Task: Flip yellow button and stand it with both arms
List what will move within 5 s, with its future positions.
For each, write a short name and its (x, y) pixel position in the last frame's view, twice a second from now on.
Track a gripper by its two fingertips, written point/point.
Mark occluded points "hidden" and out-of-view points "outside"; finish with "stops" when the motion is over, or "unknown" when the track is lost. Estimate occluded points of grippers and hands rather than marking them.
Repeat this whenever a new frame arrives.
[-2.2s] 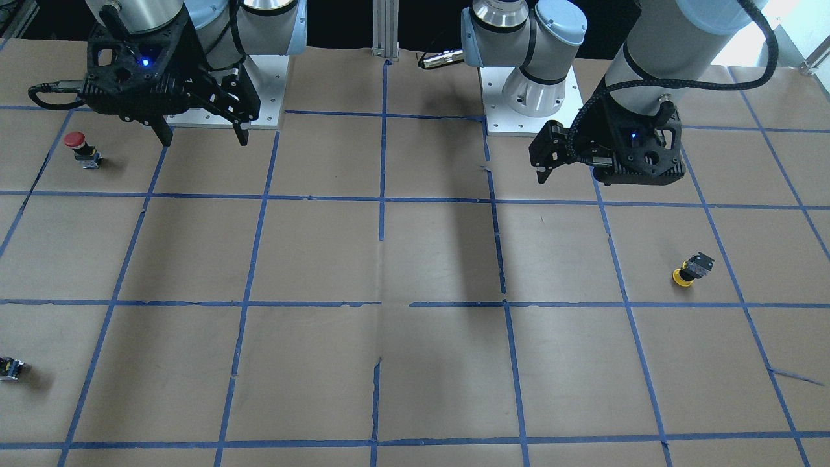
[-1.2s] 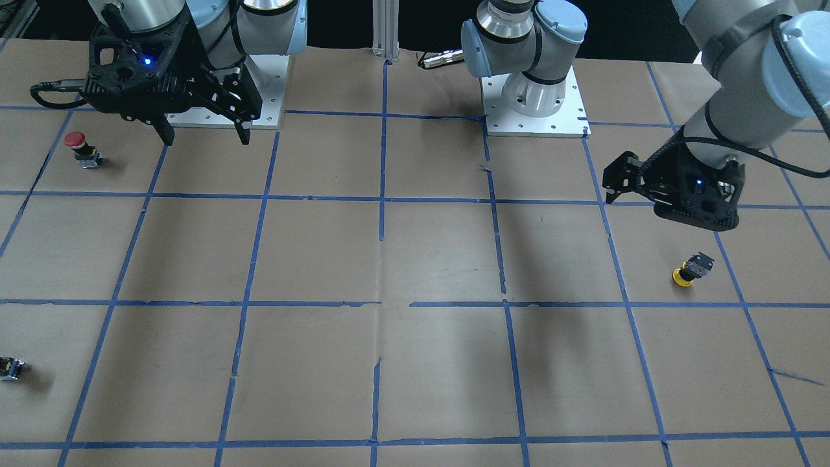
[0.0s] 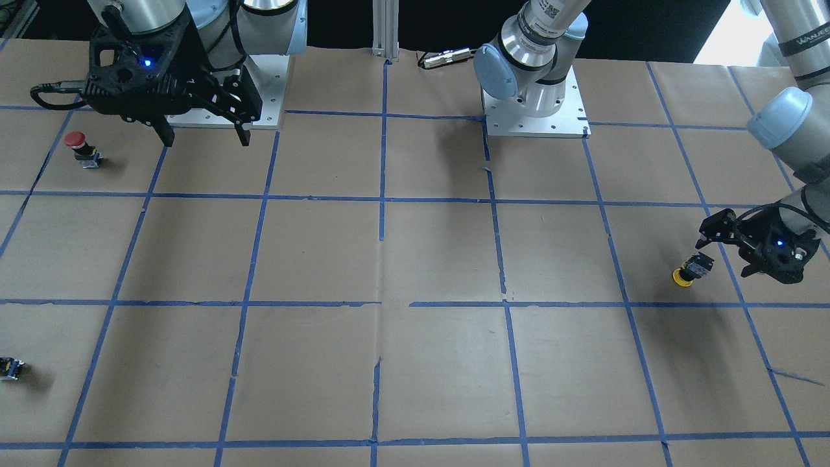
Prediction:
yellow button: (693, 270) (693, 270) (693, 270) (691, 269) (674, 265) (639, 252) (566, 220) (474, 172) (421, 139) (380, 112) (360, 96)
robot's left gripper: (741, 272)/(699, 246) (722, 270)/(683, 246) (716, 272)/(679, 253) (709, 272)/(687, 261) (702, 274)/(684, 265) (649, 246)/(632, 235) (555, 213)/(543, 197) (484, 174)/(478, 156) (419, 127)/(417, 105) (384, 115)/(385, 93) (357, 94)/(360, 69)
robot's right gripper: (243, 142)/(174, 142) (243, 140)/(174, 141) (241, 144)/(172, 144) (244, 145)/(175, 145) (245, 146)/(177, 146) (243, 146)/(175, 145) (230, 143)/(161, 141) (191, 145)/(139, 145) (206, 108)/(193, 120) (229, 77)/(238, 98) (268, 58)/(273, 79)

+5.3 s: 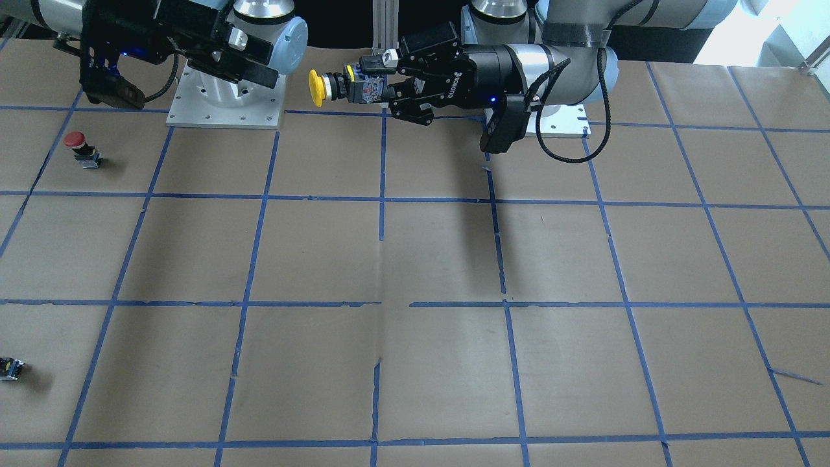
yellow button: (348, 86) (345, 78) (343, 71) (341, 68) (308, 80) (268, 96) (195, 113) (92, 131) (39, 175) (26, 207) (27, 229)
robot's left gripper: (355, 92)/(359, 66) (353, 87)/(356, 62) (350, 73)/(353, 49) (350, 71)/(353, 46) (349, 62)/(352, 33) (367, 69)/(371, 23) (443, 96)/(437, 60) (517, 105)/(492, 76) (589, 150)/(546, 131) (608, 173)/(553, 164) (598, 189)/(543, 189)
robot's right gripper: (272, 57)/(278, 80) (290, 59)/(293, 87) (328, 51)/(323, 81) (336, 64)/(332, 81) (336, 67)/(333, 80) (309, 90)/(303, 99) (208, 128)/(195, 128) (103, 143)/(87, 134) (13, 184)/(0, 172) (23, 220)/(11, 209) (25, 238)/(12, 229)

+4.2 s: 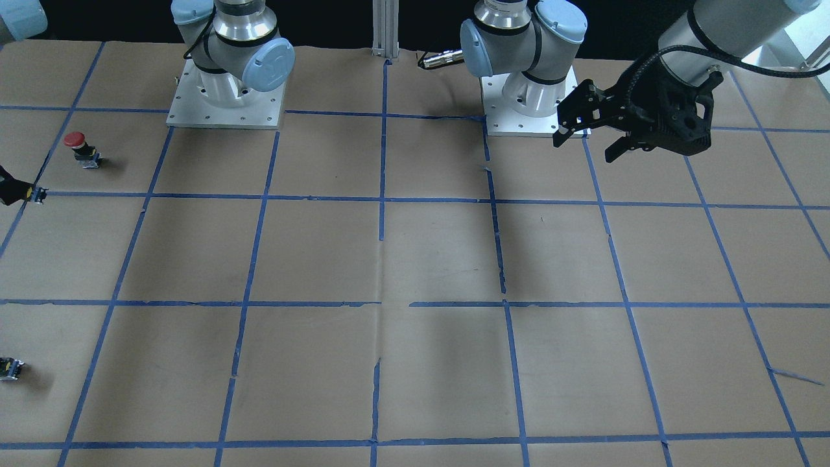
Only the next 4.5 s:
yellow button: (25, 193) (26, 215) (29, 232) (34, 237) (38, 240) stops
robot's left gripper: (602, 158)/(555, 144) (607, 180)/(551, 176) (589, 190)/(533, 192) (583, 191)/(527, 197) (587, 193)/(528, 200) stops
robot's right gripper: (13, 201)/outside (26, 226)/(14, 216) (26, 243)/(13, 234) (31, 247)/(18, 239) (39, 250)/(26, 241) (46, 251)/(18, 234) (29, 230)/outside (20, 190)/outside (106, 140)/(41, 135) (206, 108)/(138, 115)

